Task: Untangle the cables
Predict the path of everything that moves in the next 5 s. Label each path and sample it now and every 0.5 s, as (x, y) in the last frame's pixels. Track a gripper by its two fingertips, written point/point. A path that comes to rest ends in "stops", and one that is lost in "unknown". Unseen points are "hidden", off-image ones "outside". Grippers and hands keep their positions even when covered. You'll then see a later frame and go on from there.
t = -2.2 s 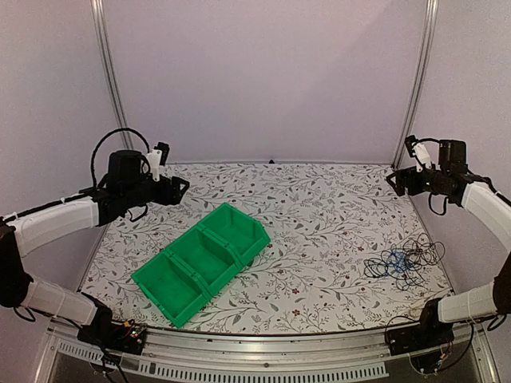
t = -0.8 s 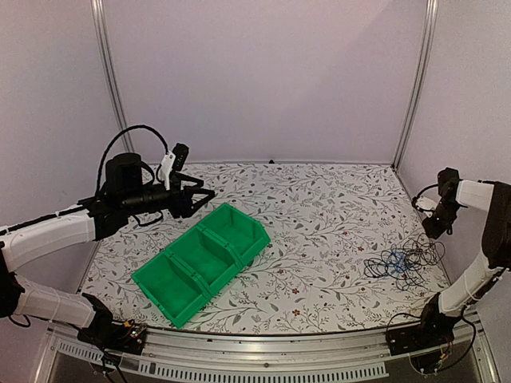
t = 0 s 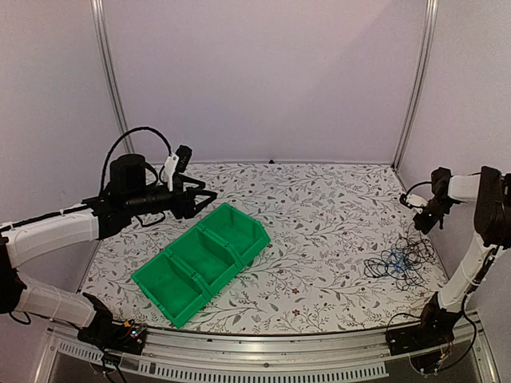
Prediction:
long black cable: (414, 251) (384, 227) (374, 222) (370, 219) (367, 214) (372, 181) (373, 161) (360, 204) (349, 228) (347, 221) (340, 221)
thin black cable: (386, 264) (383, 261) (380, 259) (379, 260) (378, 260) (374, 256) (367, 251) (364, 251) stops
short black cable: (391, 262) (387, 256) (384, 254) (382, 254) (382, 255) (377, 253) (370, 251) (366, 251) stops
looped black cable: (407, 270) (405, 268) (404, 267) (404, 266) (404, 266) (393, 264) (379, 262) stops
blue cable: (396, 262) (394, 264) (394, 265) (393, 265) (393, 265) (388, 265) (382, 264) stops
robot's left gripper: (206, 186)/(217, 197) (251, 186)/(265, 200) (321, 205)/(337, 218) (338, 181)/(355, 186) (332, 193)/(343, 193) (348, 201)/(357, 201) (335, 232)/(345, 233) (299, 212)/(315, 217) (321, 154)/(341, 166) (339, 182)/(348, 190) (334, 180)/(334, 180)
robot's right gripper: (416, 226)/(417, 226) (367, 187)/(367, 186) (355, 179)/(355, 179) (352, 184)/(353, 183) (353, 176)/(353, 176) (355, 151)/(355, 150) (380, 76)/(380, 75) (361, 140)/(361, 140) (350, 172)/(350, 172) (350, 172)/(350, 172) (346, 207)/(350, 193)

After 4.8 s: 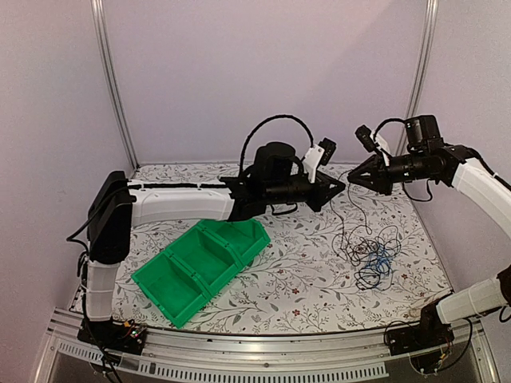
long black cable: (350, 227) (325, 211) (306, 194) (229, 144) (140, 125) (190, 163) (184, 174) (183, 180) (190, 165) (203, 165) (216, 189)
thin black cable: (363, 251) (362, 251) (361, 252) (359, 258) (355, 266) stops
short black cable: (365, 251) (364, 251) (363, 252) (361, 258) (358, 264) stops
robot's left gripper: (342, 186)/(342, 186) (318, 163)/(318, 163) (305, 162)/(305, 162) (229, 60)/(230, 60) (165, 26)/(166, 26) (173, 88)/(173, 88) (183, 112)/(183, 112) (185, 111)/(186, 111) (192, 96)/(193, 97) (204, 97)/(205, 97) (225, 131)/(225, 132)
robot's right gripper: (348, 180)/(350, 176) (347, 233)/(352, 212) (345, 239)/(349, 232) (350, 244)/(351, 241) (349, 241)/(352, 237) (352, 221)/(362, 207) (353, 227)/(364, 213) (352, 229)/(363, 215) (352, 229)/(363, 216) (352, 232)/(363, 219) (351, 235)/(362, 221)

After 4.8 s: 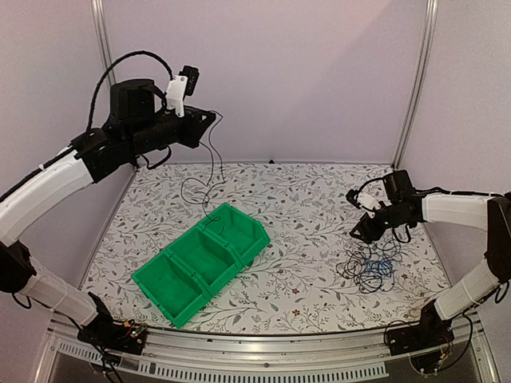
long black cable: (208, 180) (230, 203) (231, 217) (229, 221) (227, 222) (225, 223) (227, 225) (230, 228) stops
robot's left gripper: (214, 117)/(214, 117) (237, 151)/(238, 151) (232, 188)/(232, 189) (211, 192)/(211, 192) (207, 200)/(207, 200) (209, 207)/(210, 208) (223, 217)/(223, 217) (228, 228)/(228, 229) (218, 219)/(230, 222) (219, 205)/(233, 209) (231, 196)/(242, 202)
robot's right gripper: (351, 234)/(362, 221) (351, 236)/(362, 222) (350, 239)/(361, 225) (349, 242)/(360, 229) (349, 244)/(360, 230) (351, 245)/(362, 231) (357, 245)/(369, 230) (359, 245)/(371, 230) (359, 238)/(371, 223) (358, 237)/(369, 222) (359, 225)/(369, 212)

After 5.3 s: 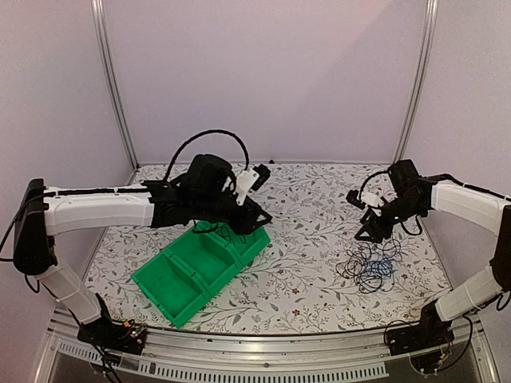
thin black cable: (355, 266) (355, 266) (355, 266) (347, 259) (327, 245) (319, 247) (310, 247) (295, 239) (264, 206) (195, 153) (137, 141)
short black cable: (358, 264) (358, 264) (357, 264) (349, 260) (331, 252) (320, 253) (312, 252) (301, 247) (298, 234) (326, 225) (353, 221)
robot's left gripper: (260, 210)/(270, 219) (271, 228)/(281, 235) (273, 232)/(283, 238) (285, 237)/(295, 246) (320, 224)/(330, 235) (329, 228)/(329, 229) (298, 238)/(298, 238) (289, 236)/(289, 237) (252, 165)/(253, 165) (161, 95)/(162, 95) (105, 85)/(106, 85)
robot's right gripper: (356, 238)/(362, 223) (340, 271)/(341, 255) (338, 268)/(338, 258) (334, 253)/(334, 252) (331, 217)/(331, 216) (329, 214)/(329, 212) (325, 247)/(327, 230) (306, 247)/(308, 239) (321, 240)/(321, 240) (359, 225)/(359, 224) (376, 223)/(377, 222)

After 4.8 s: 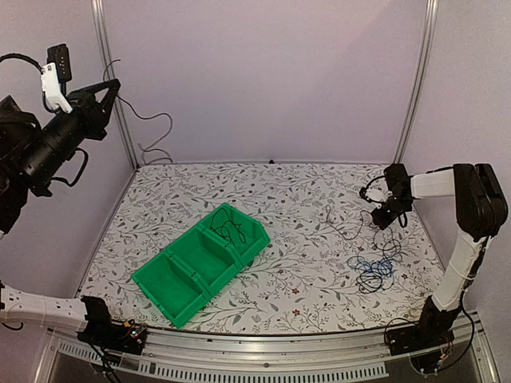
thin black cable: (148, 128) (125, 155) (175, 177) (208, 192) (240, 206) (237, 221) (236, 229) stops
short black cable: (347, 224) (360, 216) (355, 217) stops
robot's left gripper: (121, 83)/(122, 83) (116, 99)/(117, 99) (181, 138)/(181, 138) (214, 152)/(214, 152) (238, 167)/(239, 167) (236, 187)/(237, 187) (232, 208)/(232, 208) (235, 226)/(235, 226) (226, 228)/(233, 229) (213, 202)/(228, 203) (222, 188)/(237, 191)
robot's right gripper: (375, 222)/(375, 222) (373, 223)/(373, 223) (366, 202)/(372, 196) (362, 215)/(369, 208) (361, 218)/(368, 210) (360, 219)/(368, 212) (360, 222)/(367, 214) (359, 224)/(366, 216) (358, 224)/(366, 216) (367, 217)/(375, 210) (364, 216)/(372, 210)

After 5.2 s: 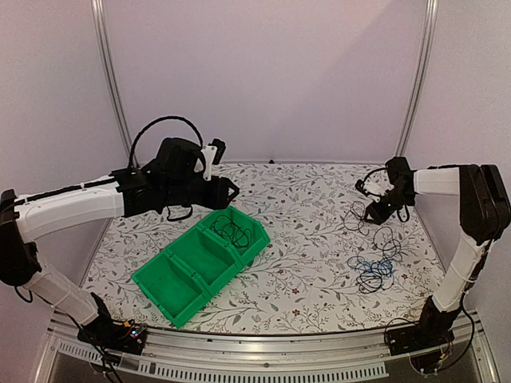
short black cable: (355, 217) (355, 217) (355, 217) (354, 217) (353, 218) (353, 218) (348, 213) (342, 208) (319, 182) (311, 180) (306, 180)
robot's left gripper: (224, 189)/(238, 192) (227, 190)/(241, 193) (229, 194)/(243, 197) (263, 212)/(277, 215) (296, 207)/(309, 208) (293, 215)/(306, 216) (294, 211)/(307, 212) (292, 214)/(306, 215) (299, 211)/(314, 214) (299, 208)/(314, 210) (298, 209)/(310, 210)
robot's right gripper: (365, 220)/(373, 213) (362, 221)/(366, 209) (360, 221)/(360, 221) (347, 183)/(348, 181) (358, 224)/(364, 214) (363, 223)/(366, 212) (358, 220)/(358, 219) (345, 208)/(345, 207) (331, 184)/(331, 183) (322, 185)/(322, 184) (315, 184)/(315, 184)

